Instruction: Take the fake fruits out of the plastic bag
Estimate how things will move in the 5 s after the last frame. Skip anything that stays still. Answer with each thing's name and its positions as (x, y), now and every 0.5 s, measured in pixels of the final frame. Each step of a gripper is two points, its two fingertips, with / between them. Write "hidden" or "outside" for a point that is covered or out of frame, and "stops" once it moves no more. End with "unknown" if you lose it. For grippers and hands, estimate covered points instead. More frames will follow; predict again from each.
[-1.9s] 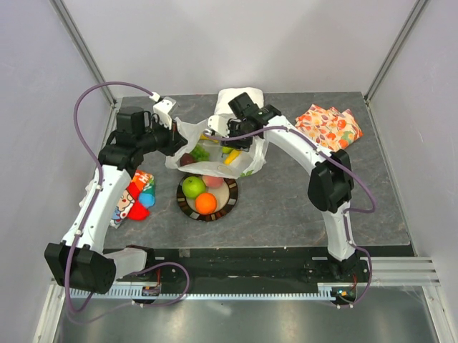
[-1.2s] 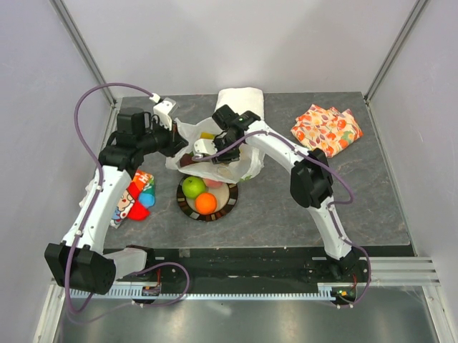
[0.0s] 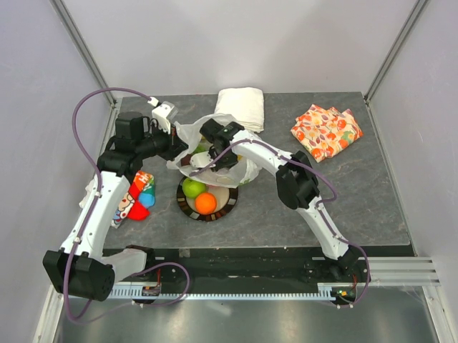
white plastic bag: (215, 152) (216, 148) (219, 141) (222, 131) (223, 128) (223, 128) (223, 128) (220, 130) (221, 140) (234, 139) (262, 147)
yellow mango: (234, 157) (237, 139) (230, 152) (219, 192) (227, 201) (225, 195) stops
green pear: hidden (231, 144) hidden hidden (232, 142) (232, 142) (232, 142) (232, 142) (231, 145) (237, 145) (267, 154)
yellow banana: (205, 138) (206, 137) (205, 137) (204, 137) (204, 139) (204, 139) (204, 139) (204, 139) (206, 138) (214, 141) (245, 148)
green grape bunch: (200, 152) (200, 152) hidden hidden hidden hidden hidden hidden (200, 154) hidden (243, 156)
robot's left gripper: (188, 145)/(188, 145) (187, 147)/(187, 147) (190, 146)/(190, 146) (190, 119)/(190, 119) (191, 116)/(191, 116) (191, 116)/(191, 116) (191, 118)/(191, 118) (194, 118)/(194, 118) (194, 134)/(194, 134) (213, 113)/(213, 113) (244, 125)/(244, 125)
robot's right gripper: (230, 164)/(228, 160) (224, 135)/(224, 129) (205, 143)/(206, 136) (208, 196)/(205, 188) (228, 210)/(224, 204) (226, 205)/(221, 200) (230, 210)/(220, 200) (231, 199)/(221, 185) (219, 126)/(219, 121) (276, 127)/(277, 124) (313, 150)/(315, 146)

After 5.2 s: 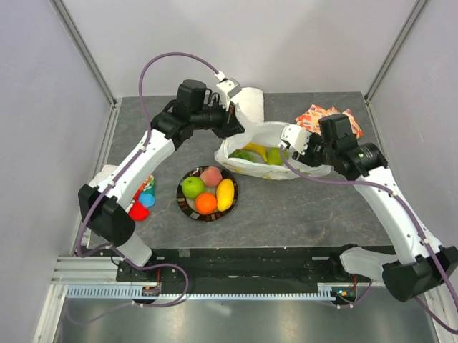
white plastic bag: (270, 150) (275, 158) (276, 161) (274, 158) (273, 155) (272, 153) (273, 149) (268, 144) (266, 142) stops
green pear: (276, 157) (280, 162) (279, 163) (278, 163) (277, 162) (277, 160) (274, 141) (246, 146) (228, 161) (216, 173) (206, 183)
yellow banana: (254, 150) (263, 154) (265, 156) (263, 155) (262, 153) (262, 152) (260, 150) hidden hidden hidden (252, 145)
green grape bunch: (243, 156) (250, 166) (251, 167) (252, 164) (253, 162) (252, 161) (251, 161) hidden hidden hidden hidden
robot's left gripper: (245, 130)/(245, 130) (242, 135)/(242, 135) (231, 138)/(231, 138) (233, 132)/(233, 132) (233, 131)/(233, 131) (234, 132)/(234, 132) (234, 132)/(234, 132) (234, 117)/(234, 117) (229, 103)/(229, 103) stops
robot's right gripper: (307, 159)/(312, 148) (273, 156)/(274, 150) (273, 162)/(275, 148) (274, 173)/(274, 165) (279, 162)/(280, 146) (281, 165)/(284, 150) (279, 142)/(283, 126) (254, 149)/(258, 130) (219, 184)/(218, 167) (210, 185)/(213, 170) (210, 186)/(214, 173)

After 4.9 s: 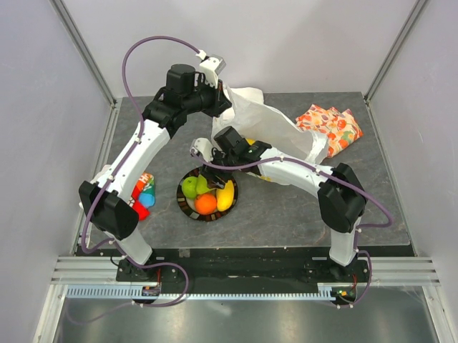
white plastic bag: (266, 139) (266, 139) (266, 139) (266, 140) (264, 147) (260, 159) (257, 168) (254, 164) (253, 162) (252, 159) (251, 158)
yellow banana: (252, 145) (252, 145) hidden hidden (252, 150) (255, 153) (258, 155) (260, 152) (260, 154) hidden hidden
robot's left gripper: (232, 104)/(232, 104) (232, 104)/(232, 104) (233, 105)/(233, 105) (234, 104)/(234, 104) (227, 120)/(227, 120) (220, 146)/(220, 146) (218, 146)/(218, 146) (219, 145)/(219, 145) (221, 144)/(221, 144) stops
robot's right gripper: (209, 185)/(214, 173) (215, 182)/(221, 171) (214, 189)/(223, 173) (220, 184)/(228, 163) (249, 148)/(255, 132) (270, 190)/(273, 176) (247, 167)/(251, 153) (255, 157)/(263, 145) (260, 164)/(268, 153) (263, 161)/(270, 153) (260, 169)/(266, 163)

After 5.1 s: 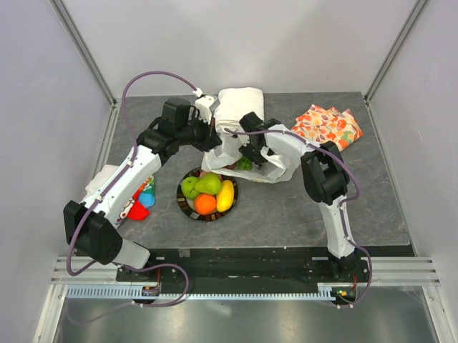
white plastic bag: (251, 157) (254, 150) (257, 146) (257, 155) (254, 160) (252, 158) (252, 156) (253, 154) (258, 154) (265, 148) (270, 144)
yellow banana: hidden (253, 146) (251, 144) (253, 146) (254, 149) (255, 150) hidden hidden (263, 144) (268, 150) (268, 135)
robot's left gripper: (222, 142)/(222, 142) (222, 140)/(222, 140) (227, 118)/(227, 118) (222, 141)/(222, 141) (222, 146)/(222, 146) (223, 146)/(223, 146) (223, 145)/(223, 145) (223, 145)/(223, 145) (228, 131)/(228, 131) (235, 90)/(235, 90) (237, 70)/(251, 76)
robot's right gripper: (259, 168)/(266, 161) (269, 154)/(269, 154) (270, 157)/(273, 154) (266, 179)/(271, 175) (251, 161)/(262, 154) (257, 158)/(266, 153) (258, 162)/(266, 158) (264, 157)/(264, 157) (276, 143)/(276, 143) (294, 170)/(294, 170) (302, 145)/(303, 145)

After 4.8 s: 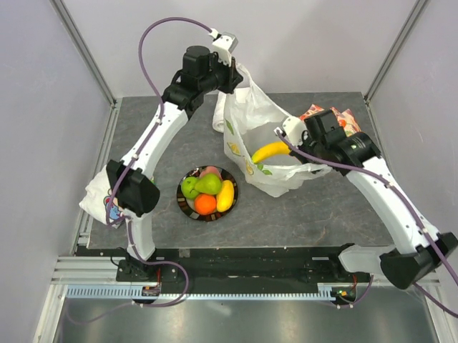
white plastic bag: (270, 142) (270, 147) (273, 160) (270, 168) (269, 169) (269, 172) (270, 171) (269, 172) (268, 176) stops
yellow banana: (272, 151) (263, 118) (242, 134) (222, 158) (211, 166) (188, 174) (174, 185) (174, 194) (179, 202) (182, 201) (183, 200)
robot's left gripper: (243, 78)/(243, 78) (221, 66)/(240, 76) (196, 104)/(208, 116) (208, 139)/(212, 148) (207, 156)/(211, 159) (183, 169)/(185, 169) (164, 184)/(167, 181) (165, 194)/(168, 191) (170, 196)/(173, 193) (175, 196)/(178, 194) (176, 195)/(179, 193)
robot's right gripper: (305, 162)/(305, 162) (298, 132)/(298, 131) (281, 120)/(281, 120) (246, 141)/(246, 140) (235, 141)/(235, 141) (234, 150)/(233, 127) (239, 126)/(248, 101) (235, 114)/(250, 90) (241, 117)/(256, 92) (241, 120)/(256, 96) (241, 121)/(256, 97)

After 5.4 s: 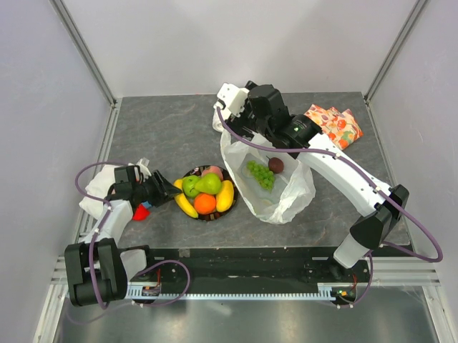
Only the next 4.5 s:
white plastic bag: (268, 176) (268, 176) (268, 173) (268, 170) (268, 169) (268, 170) (265, 179) (261, 172) (262, 169) (263, 166)
green grape bunch: (260, 175) (260, 175) (260, 175) (260, 175) (260, 175) (260, 175) (260, 176) (258, 173) (256, 169) (255, 167)
robot's left gripper: (174, 196)/(181, 191) (168, 201)/(182, 189) (179, 160)/(196, 159) (213, 109)/(228, 123) (224, 107)/(236, 123) (231, 112)/(243, 125) (227, 151)/(227, 151) (226, 152)/(226, 152) (229, 154)/(229, 154) (231, 147)/(231, 147)
robot's right gripper: (242, 123)/(257, 98) (242, 123)/(257, 98) (265, 114)/(287, 88) (270, 154)/(285, 129) (270, 178)/(282, 156) (272, 179)/(285, 158) (287, 202)/(296, 182) (274, 175)/(285, 159) (271, 164)/(281, 154) (264, 166)/(276, 155)

